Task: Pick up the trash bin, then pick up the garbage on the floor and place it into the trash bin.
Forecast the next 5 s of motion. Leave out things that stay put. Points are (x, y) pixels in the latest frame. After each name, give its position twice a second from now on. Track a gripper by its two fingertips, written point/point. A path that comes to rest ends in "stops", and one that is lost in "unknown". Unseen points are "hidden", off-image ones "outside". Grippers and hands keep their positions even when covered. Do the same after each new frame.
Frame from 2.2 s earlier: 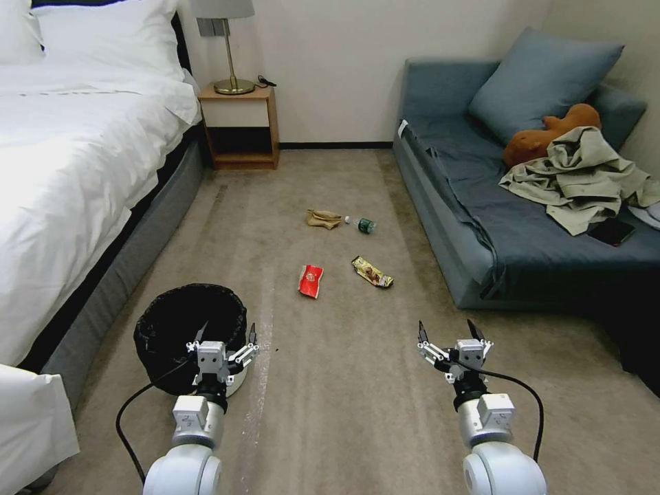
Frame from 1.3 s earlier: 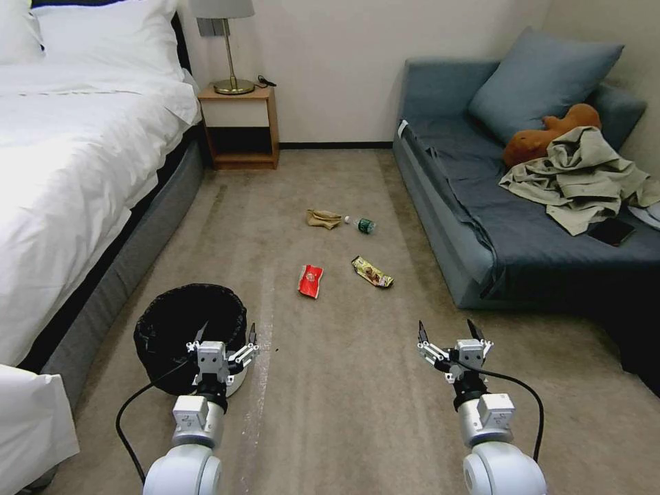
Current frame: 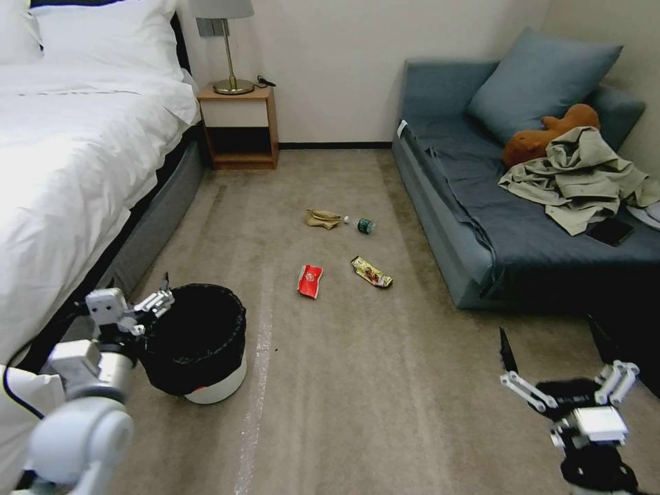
white trash bin with black liner: (193, 341) (193, 341) (193, 341) (193, 341) (193, 341) (203, 339) (219, 334) (228, 331) (232, 320) (221, 314) (208, 315)
robot's left gripper: (115, 287)/(170, 280) (97, 282)/(149, 276) (104, 293)/(151, 286) (127, 303)/(169, 294) (137, 310)/(177, 301) (156, 314)/(180, 309) (175, 312)/(178, 311) (187, 311)/(189, 310) (190, 298)/(191, 298) (180, 299)/(182, 298) (154, 307)/(156, 306)
robot's right gripper: (590, 325)/(505, 337) (557, 293)/(480, 311) (552, 292)/(477, 310) (544, 292)/(473, 309) (552, 288)/(481, 301) (564, 286)/(492, 296) (567, 284)/(495, 291) (565, 282)/(494, 290) (556, 283)/(486, 291) (554, 284)/(485, 292) (550, 287)/(481, 297)

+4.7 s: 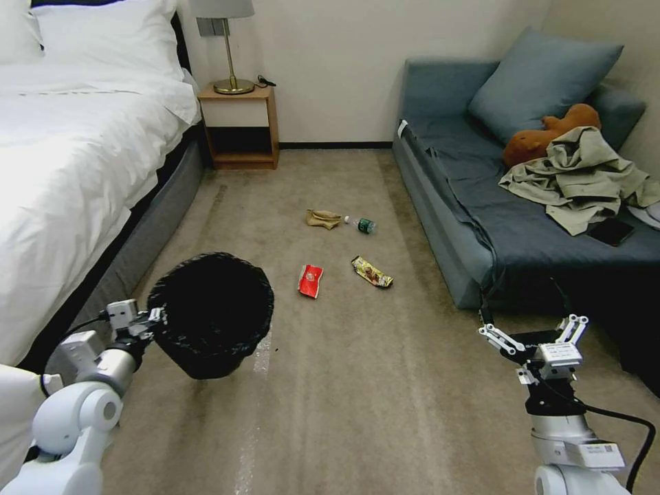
white trash bin with black liner: (211, 315) (206, 316) (192, 313) (190, 309) stops
yellow snack wrapper: (372, 272) (372, 272) (372, 272) (372, 272) (372, 272) (370, 279) (373, 293) (377, 306) (380, 322) (383, 345) (385, 364)
red and white snack packet: (310, 282) (310, 282) (310, 282) (310, 282) (310, 282) (307, 289) (307, 303) (307, 318) (307, 336) (305, 361) (304, 382)
robot's left gripper: (162, 300)/(164, 300) (156, 307)/(157, 306) (146, 303)/(148, 303) (143, 299)/(145, 299) stops
robot's right gripper: (551, 285)/(482, 294) (550, 288)/(481, 298) (542, 291)/(476, 302) (540, 292)/(474, 303) (541, 295)/(476, 305) (542, 296)/(477, 306) (543, 296)/(478, 305) (543, 297)/(478, 307) (543, 299)/(478, 310) (540, 299)/(475, 310) (533, 300)/(470, 311)

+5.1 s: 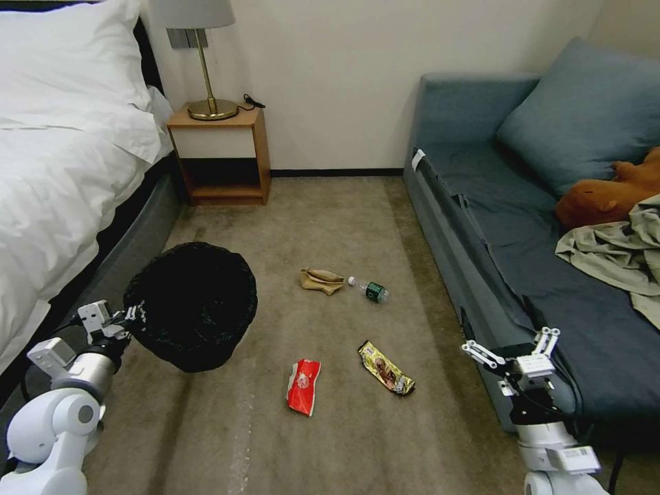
white trash bin with black liner: (191, 306) (212, 299) (202, 290) (174, 287) (189, 288) (193, 294) (202, 295) (203, 296) (205, 297) stops
robot's left gripper: (143, 296)/(145, 296) (168, 288)/(169, 288) (155, 282)/(157, 281) (125, 280)/(127, 279) (139, 279)/(141, 278) (145, 285)/(146, 284) (155, 285)/(156, 285) (158, 287)/(159, 286) (157, 289)/(159, 288) (160, 288)/(162, 287) (162, 292)/(164, 292)
robot's right gripper: (527, 300)/(465, 312) (476, 287)/(430, 304) (421, 299)/(388, 311) (404, 332)/(376, 340) (420, 360)/(395, 367) (427, 372)/(406, 379) (408, 372)/(388, 381) (425, 374)/(405, 385) (421, 370)/(401, 382) (423, 381)/(404, 394) (414, 377)/(394, 390)

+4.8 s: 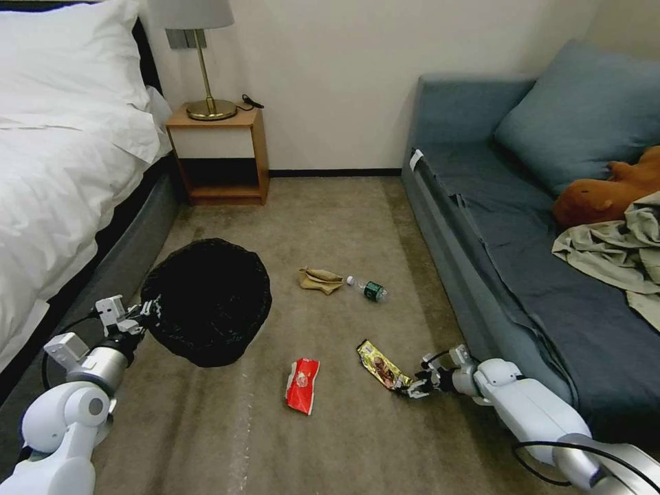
white trash bin with black liner: (206, 301) (207, 303) (208, 306) (210, 308) (233, 312) (274, 317) (314, 320) (343, 321) (336, 319) (333, 317) (311, 304)
yellow snack wrapper: (384, 367) (382, 368) (381, 369) (379, 366) (399, 301) (406, 213) (355, 212) (291, 262) (301, 288) (312, 323) (296, 322)
red and white snack packet: (303, 386) (303, 386) (303, 386) (303, 386) (303, 386) (310, 386) (321, 388) (330, 393) stops
robot's left gripper: (161, 290)/(162, 289) (161, 293)/(163, 292) (162, 296)/(163, 295) (164, 296)/(165, 296) (186, 295)/(188, 294) (232, 304)/(233, 304) (279, 302)/(280, 302) (302, 298)/(303, 298) (295, 296)/(296, 296) (292, 297)/(293, 296) (275, 291)/(276, 290)
robot's right gripper: (420, 380)/(401, 393) (404, 379)/(385, 392) (398, 381)/(386, 389) (391, 384)/(391, 385) (409, 333)/(409, 333) (440, 220)/(440, 220) (362, 237)/(362, 237) (313, 292)/(313, 292) (326, 308)/(325, 309) (337, 300)/(332, 316) (356, 247)/(339, 286)

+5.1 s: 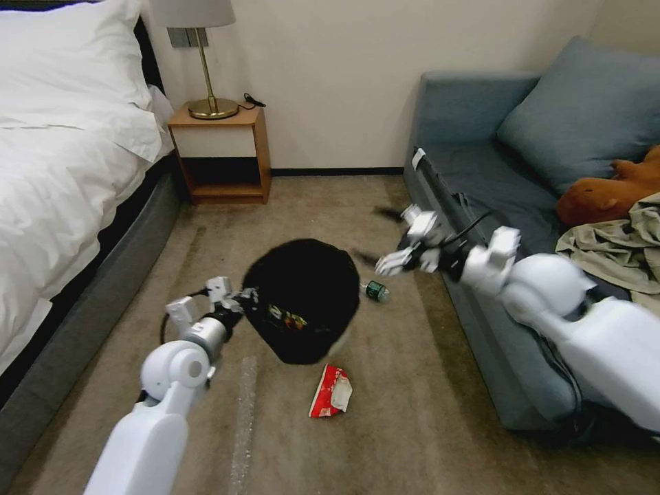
white trash bin with black liner: (303, 300) (253, 289) (221, 282) (217, 283) (217, 287) (217, 290) (220, 293) (227, 296) (229, 300) stops
yellow snack wrapper: (289, 319) (244, 310) (216, 304) (213, 305) (212, 309) (212, 310) (216, 313) (222, 317) (224, 321) stops
robot's left gripper: (255, 282)/(256, 282) (181, 274)/(183, 274) (177, 269)/(178, 269) (171, 270)/(172, 269) (170, 272)/(171, 272) (172, 278)/(174, 277) (175, 280)/(177, 280) (180, 284)/(182, 284) (185, 288)/(186, 288) (183, 292)/(185, 292) (180, 293)/(181, 292)
robot's right gripper: (383, 205)/(358, 247) (408, 251)/(377, 271) (380, 329)/(351, 342) (369, 347)/(341, 359) (348, 373)/(322, 387) (346, 376)/(321, 392) (362, 366)/(338, 382) (374, 358)/(350, 373) (358, 367)/(333, 382) (339, 377)/(314, 393) (338, 384)/(324, 394)

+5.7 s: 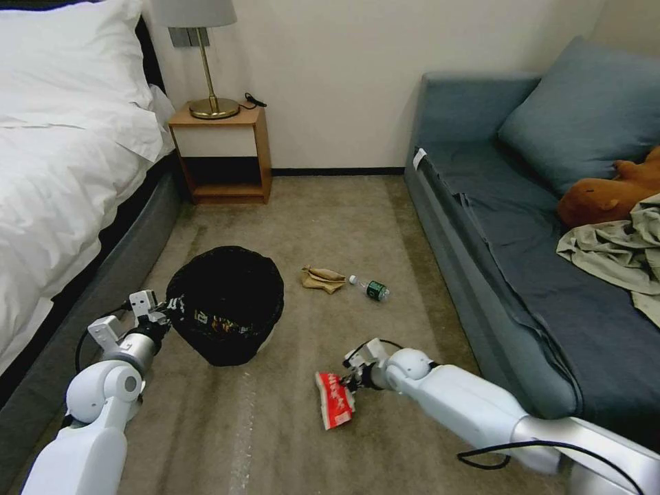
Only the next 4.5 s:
white trash bin with black liner: (227, 304) (239, 306) (252, 315) (268, 317) (286, 315) (289, 313) (289, 311) (273, 304) (254, 295) (248, 291)
yellow snack wrapper: (222, 324) (233, 326) (244, 333) (259, 334) (277, 332) (278, 329) (275, 327) (261, 323) (245, 319) (243, 315)
red and white snack packet: (335, 400) (370, 352) (380, 280) (339, 245) (267, 244) (259, 269) (267, 302) (262, 309) (254, 309) (247, 306)
robot's left gripper: (183, 291)/(184, 291) (197, 293)/(198, 292) (210, 301)/(211, 301) (239, 306)/(240, 306) (249, 303)/(250, 302) (247, 301)/(248, 301) (245, 299)/(246, 298) (233, 296)/(234, 295) (209, 285)/(211, 284) (207, 280)/(208, 280)
robot's right gripper: (340, 384)/(340, 384) (376, 332)/(376, 332) (383, 267)/(383, 267) (374, 175)/(373, 175) (267, 209)/(267, 209) (263, 259)/(263, 259) (274, 270)/(270, 275) (286, 223)/(266, 246) (396, 172)/(357, 195) (450, 263)/(408, 276)

